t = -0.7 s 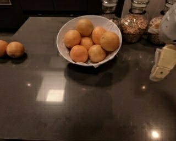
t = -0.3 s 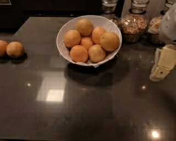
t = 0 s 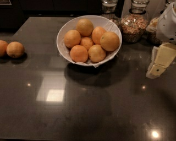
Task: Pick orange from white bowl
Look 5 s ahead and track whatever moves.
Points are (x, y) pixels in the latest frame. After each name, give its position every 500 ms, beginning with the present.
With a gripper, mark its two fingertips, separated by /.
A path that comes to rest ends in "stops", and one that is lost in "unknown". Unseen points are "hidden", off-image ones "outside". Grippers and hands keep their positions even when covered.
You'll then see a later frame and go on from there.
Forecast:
robot gripper: (150, 77)/(147, 29) (134, 69)/(134, 25) (119, 63)/(122, 23) (117, 61)/(120, 22) (112, 58)/(118, 21) (108, 55)/(115, 20) (106, 54)/(113, 22) (105, 55)/(112, 25) (105, 55)/(111, 28) (105, 53)/(110, 31) (105, 52)/(109, 32)

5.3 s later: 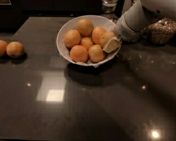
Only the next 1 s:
orange: (109, 41) (108, 37) (107, 34)
robot gripper: (106, 51)/(109, 33) (105, 48)/(108, 29) (105, 46)/(106, 26)

